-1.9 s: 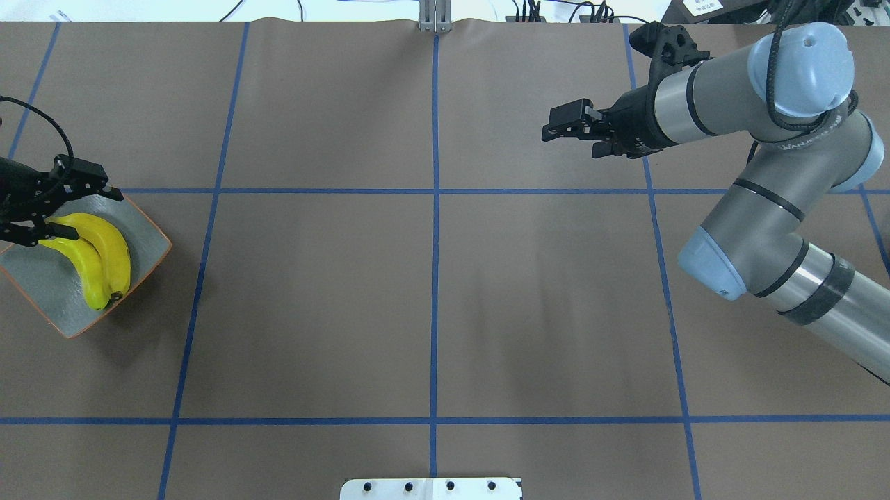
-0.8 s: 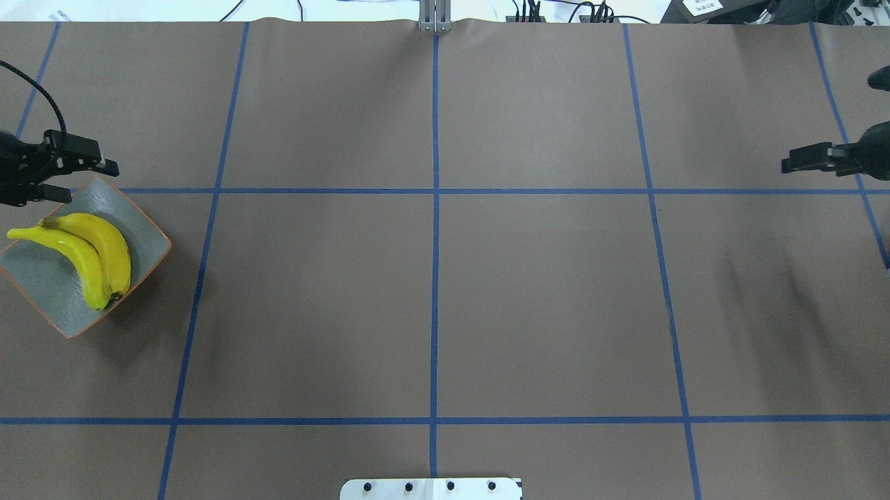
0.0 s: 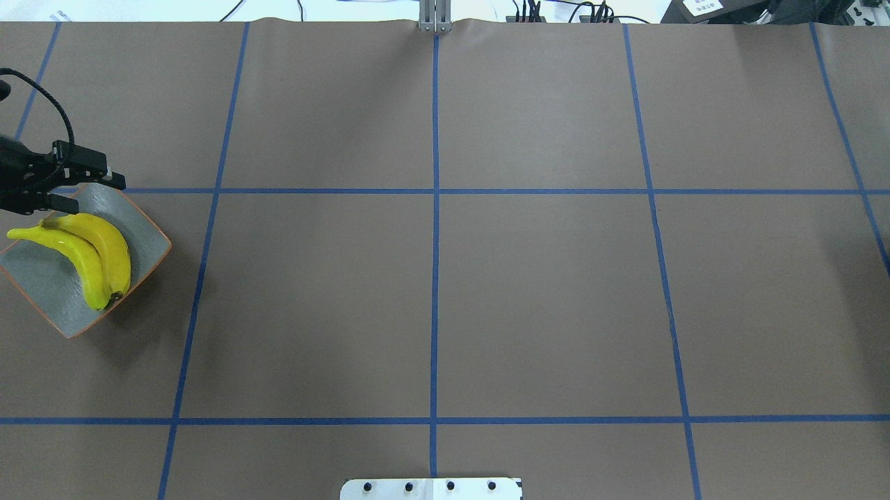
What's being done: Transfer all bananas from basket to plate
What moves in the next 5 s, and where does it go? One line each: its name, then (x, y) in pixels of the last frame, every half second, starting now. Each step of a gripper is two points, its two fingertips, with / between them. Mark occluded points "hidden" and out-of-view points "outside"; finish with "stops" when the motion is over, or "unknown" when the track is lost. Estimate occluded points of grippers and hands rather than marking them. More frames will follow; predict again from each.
robot's left gripper: (80, 207)/(124, 185) (83, 205)/(126, 183) (82, 204)/(125, 182) (82, 204)/(125, 182) (82, 204)/(125, 182) (82, 204)/(125, 182) (82, 203)/(125, 181) (82, 203)/(125, 181) (82, 203)/(125, 181) (87, 201)/(130, 178) (123, 178)/(164, 150)

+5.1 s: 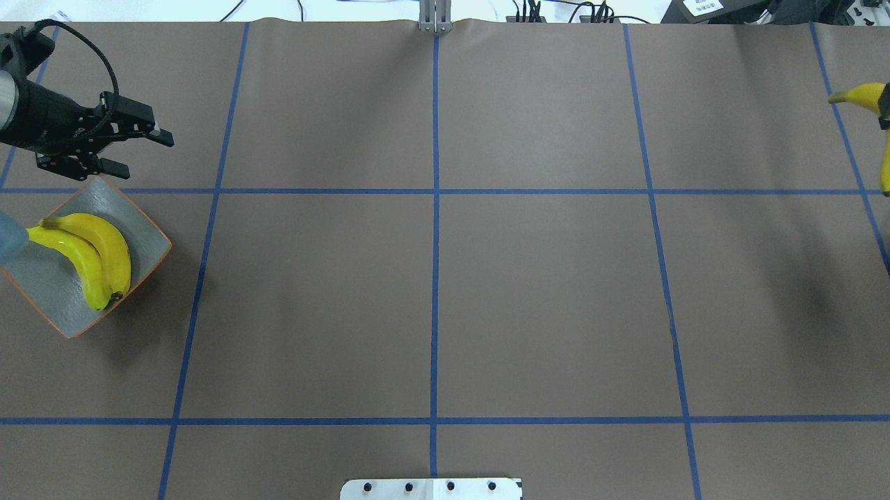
yellow banana: (884, 128) (751, 123) (617, 118) (520, 123) (473, 133) (439, 160) (428, 176) (423, 185) (417, 188) (415, 191) (409, 194)
robot's left gripper: (130, 173)/(171, 144) (194, 170)/(234, 136) (245, 177)/(285, 139) (302, 191)/(345, 154) (346, 206)/(391, 171) (378, 213)/(423, 182) (385, 215)/(429, 189) (392, 225)/(435, 204) (398, 229)/(440, 210) (404, 230)/(443, 212) (418, 229)/(438, 220)
robot's right gripper: (876, 122)/outside (707, 101)/(735, 102) (599, 108)/(624, 115) (515, 117)/(538, 126) (470, 126)/(492, 135) (435, 155)/(456, 162) (421, 172)/(443, 180) (419, 177)/(442, 185) (413, 178)/(436, 187) stops

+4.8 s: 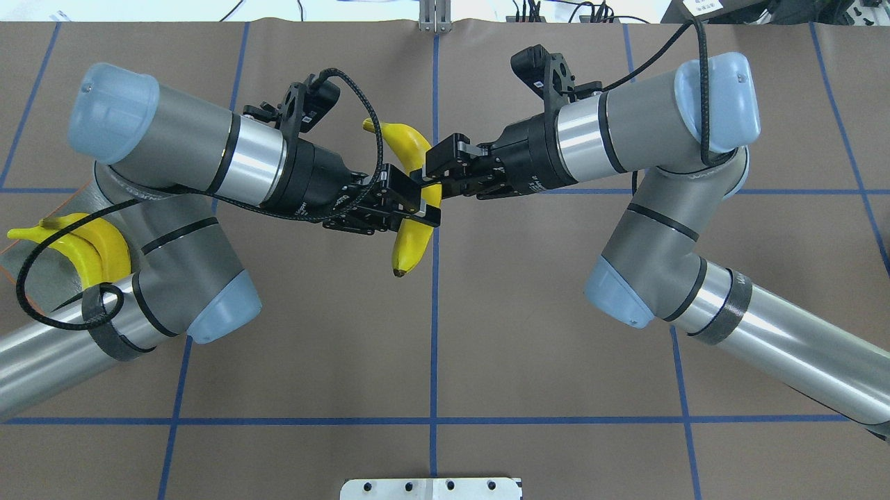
yellow banana: (414, 193) (399, 197) (377, 201) (260, 216) (143, 231) (105, 230) (112, 225) (109, 228) stops
robot's left gripper: (415, 229)/(440, 218) (418, 230)/(437, 221) (380, 237)/(398, 228) (240, 257)/(256, 245) (125, 264)/(141, 249) (125, 253)/(142, 237) (127, 252)/(144, 237) (121, 257)/(138, 243) (115, 259)/(137, 241) (87, 249)/(126, 216) (78, 204)/(113, 167)
robot's right gripper: (411, 183)/(433, 192) (407, 177)/(442, 191) (434, 157)/(477, 178) (492, 145)/(530, 167) (532, 148)/(568, 171) (546, 154)/(582, 176) (549, 155)/(584, 177) (548, 154)/(584, 176) (547, 152)/(582, 174) (551, 153)/(586, 176) (603, 162)/(638, 181)

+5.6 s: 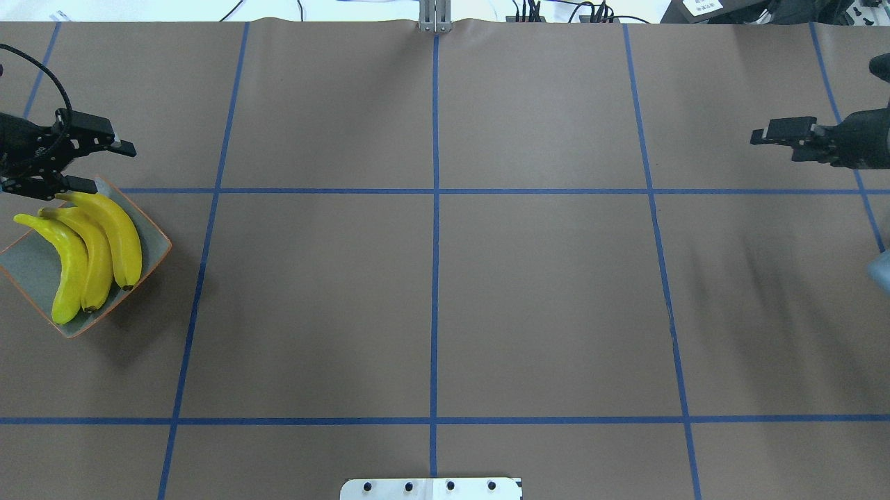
robot's left gripper: (97, 187)/(134, 154) (87, 185)/(126, 160) (32, 171)/(76, 159) (14, 179)/(59, 170) (7, 180)/(53, 173) (2, 179)/(48, 172) stops
robot's right gripper: (754, 138)/(792, 154) (851, 156)/outside outside outside outside outside outside outside outside outside outside

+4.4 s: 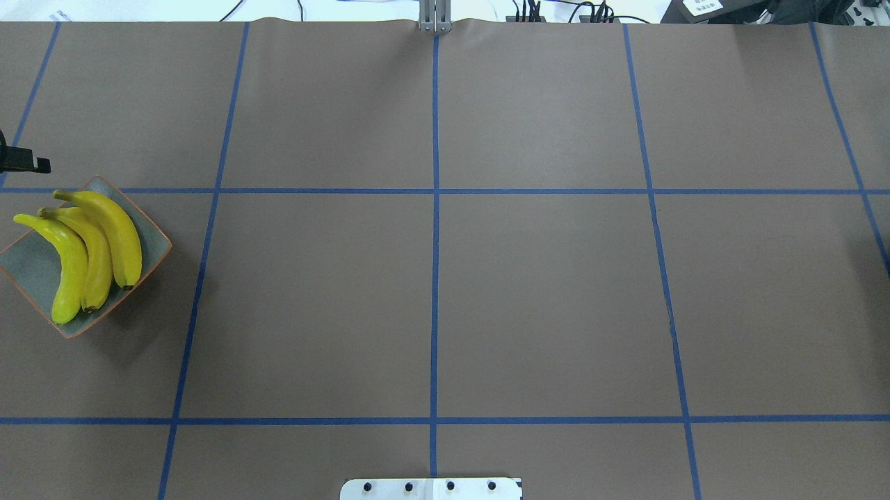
yellow banana: hidden hidden hidden hidden (834, 131) (733, 127) (615, 124) (556, 132) (501, 141) (467, 148) (458, 153)
robot's left gripper: (1, 173)/(48, 168) (2, 172)/(48, 167) (3, 174)/(50, 168) (31, 166)/(74, 153) (101, 147)/(140, 125) (198, 146)/(236, 115) (287, 158)/(323, 116) (344, 177)/(382, 129) (372, 194)/(412, 141) (380, 196)/(421, 140) (389, 194)/(427, 133)
robot's right gripper: outside outside outside outside (838, 111)/(864, 119) (709, 95)/(729, 108) (610, 101)/(627, 118) (537, 105)/(551, 125) (488, 122)/(500, 141) (469, 131)/(477, 152) (465, 123)/(468, 150)

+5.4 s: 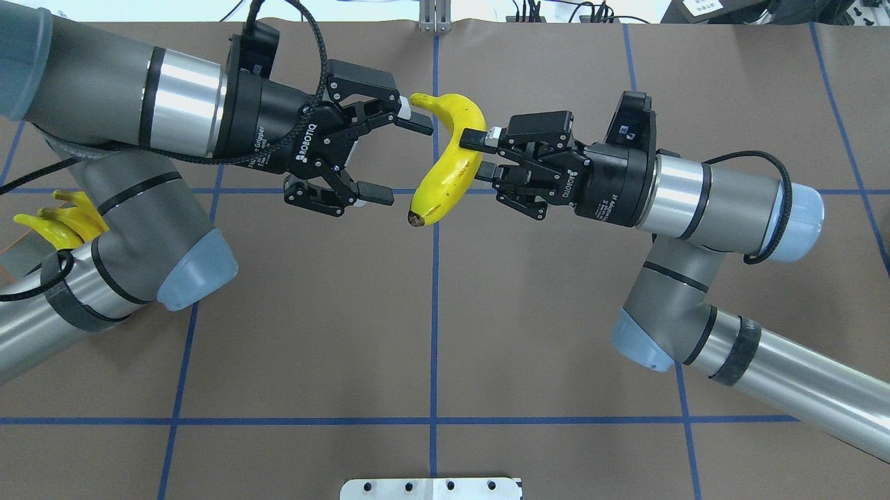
yellow banana: (451, 157) (439, 160) (431, 164) (431, 166) (430, 167) (430, 168) (382, 162) (319, 154) (244, 158) (137, 192) (85, 208)
robot's left gripper: (394, 194)/(430, 130) (398, 196)/(435, 132) (402, 201)/(436, 132) (412, 220)/(447, 152) (420, 222)/(453, 161) (435, 214)/(454, 180) (434, 214)/(451, 184) (391, 208)/(405, 180) (242, 188)/(250, 163) (135, 230)/(145, 209) (78, 250)/(92, 234)
robot's right gripper: (459, 137)/(458, 163) (446, 139)/(441, 165) (440, 146)/(433, 172) (441, 146)/(434, 173) (441, 148)/(433, 175) (442, 149)/(434, 175) (462, 135)/(443, 191) (506, 145)/(485, 196) (539, 179)/(531, 210) (565, 185)/(571, 205) (609, 183)/(626, 196)

